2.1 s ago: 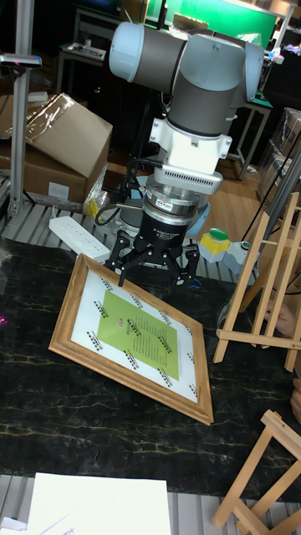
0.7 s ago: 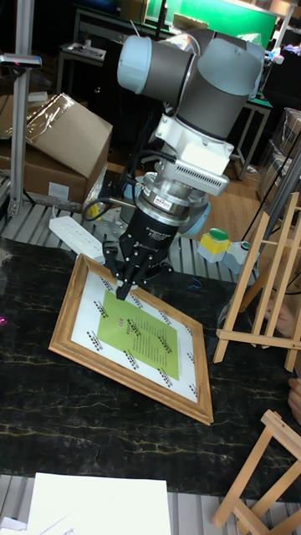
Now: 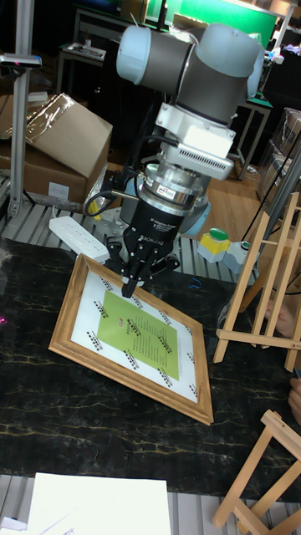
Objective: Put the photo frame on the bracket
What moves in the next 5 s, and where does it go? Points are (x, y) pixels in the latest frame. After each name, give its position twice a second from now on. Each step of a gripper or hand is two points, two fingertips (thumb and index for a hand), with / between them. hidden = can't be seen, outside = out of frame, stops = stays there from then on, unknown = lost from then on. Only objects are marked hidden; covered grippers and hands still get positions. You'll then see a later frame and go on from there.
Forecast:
black two-finger gripper: (124, 296)/(129, 298) (130, 298)/(135, 300) (124, 296)/(129, 298) (114, 292)/(119, 293) (99, 285)/(104, 286) (84, 279)/(89, 278) (70, 278)/(75, 278) (57, 276)/(71, 274) (43, 273)/(73, 268) (40, 278)/(77, 270) (45, 287)/(81, 277)
human hand on the left: (264, 313)/(257, 310) (258, 314)/(252, 314) stops

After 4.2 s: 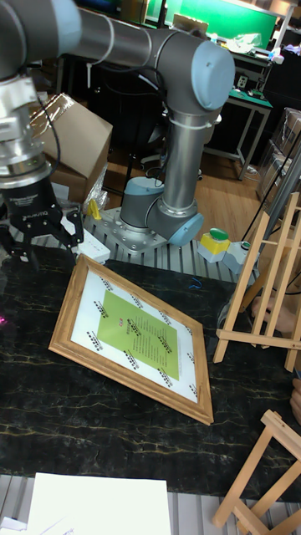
wooden photo frame: (137, 337) (137, 337) (137, 337) (137, 337) (138, 337) (139, 337) (141, 336) (143, 335) (145, 333) (144, 332) (141, 331)
black two-finger gripper: (37, 272)/(74, 265) (42, 281)/(78, 273) (47, 290)/(82, 281) (53, 299)/(87, 288) (58, 302)/(89, 291) (65, 304)/(92, 294) (71, 304)/(93, 295) (74, 300)/(93, 293) (76, 297)/(92, 291) (76, 294)/(90, 289) (73, 293)/(88, 288)

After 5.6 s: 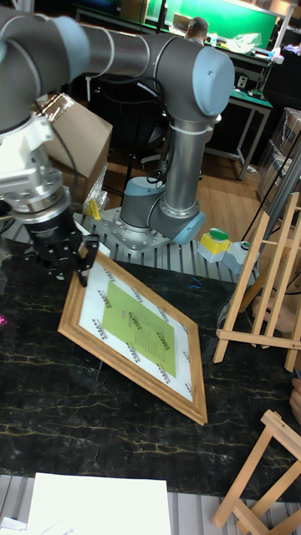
black two-finger gripper: (70, 291)/(85, 286) (68, 292)/(83, 287) (66, 292)/(81, 287) (64, 292)/(80, 286) (61, 291)/(81, 284) (60, 290)/(83, 282) (59, 288)/(84, 279) (52, 290)/(79, 281) (53, 291)/(81, 282) (60, 292)/(88, 282) (58, 304)/(85, 292)

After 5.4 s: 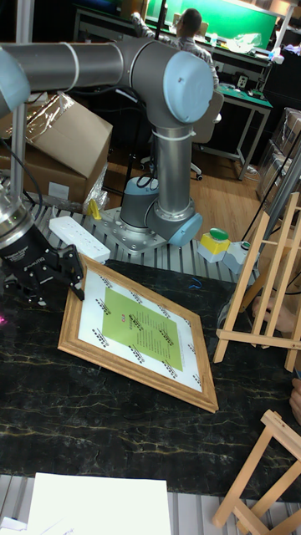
wooden photo frame: (140, 331) (142, 331) (145, 332) (146, 332) (147, 328) (147, 324) (146, 319) (142, 314) (143, 313) (143, 313) (142, 310)
black two-finger gripper: (56, 313)/(83, 300) (63, 317)/(84, 306) (70, 320)/(85, 312) (75, 322)/(87, 316) (77, 315)/(89, 309) (79, 307)/(91, 303) (79, 300)/(92, 296) (76, 294)/(90, 289) (77, 292)/(91, 288) (77, 291)/(91, 287) (78, 285)/(93, 281)

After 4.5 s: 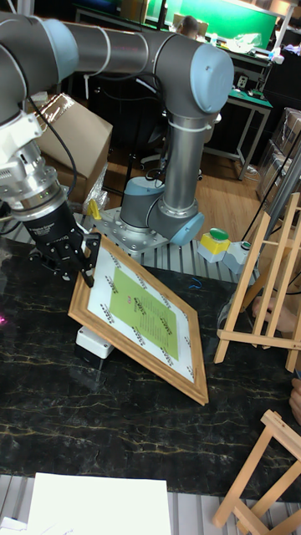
wooden photo frame: (143, 313) (142, 310) (142, 307) (142, 304) (143, 303) (143, 302) (142, 303) (142, 303) (141, 305) (140, 307) (139, 309)
black two-finger gripper: (77, 291)/(91, 287) (78, 285)/(93, 281) (80, 279)/(94, 276) (81, 274)/(96, 271) (84, 270)/(99, 267) (85, 268)/(101, 264) (84, 268)/(100, 264) (83, 268)/(99, 265) (81, 272)/(96, 269) (79, 276)/(93, 272) (76, 279)/(91, 276)

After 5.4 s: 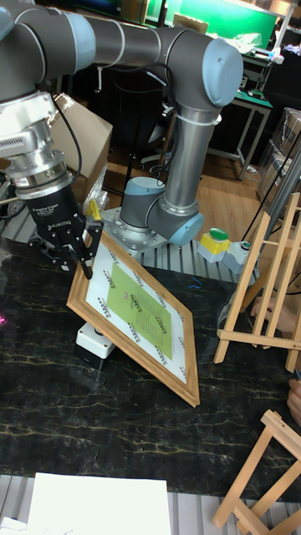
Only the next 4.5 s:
wooden photo frame: (138, 311) (128, 303) (119, 296) (110, 288) (104, 285) (99, 281) (94, 279) (91, 279) (92, 282) (93, 285)
white box with red button: (98, 342) (98, 342) (98, 342) (98, 342) (95, 341) (91, 340) (88, 339) (84, 338) stops
black two-finger gripper: (74, 282)/(89, 279) (66, 270)/(82, 269) (59, 259)/(74, 259) (51, 248)/(66, 250) (47, 241)/(62, 243) (43, 234)/(59, 237) (40, 229)/(56, 232) (38, 227)/(54, 231) (37, 231)/(53, 235) (37, 235)/(53, 238)

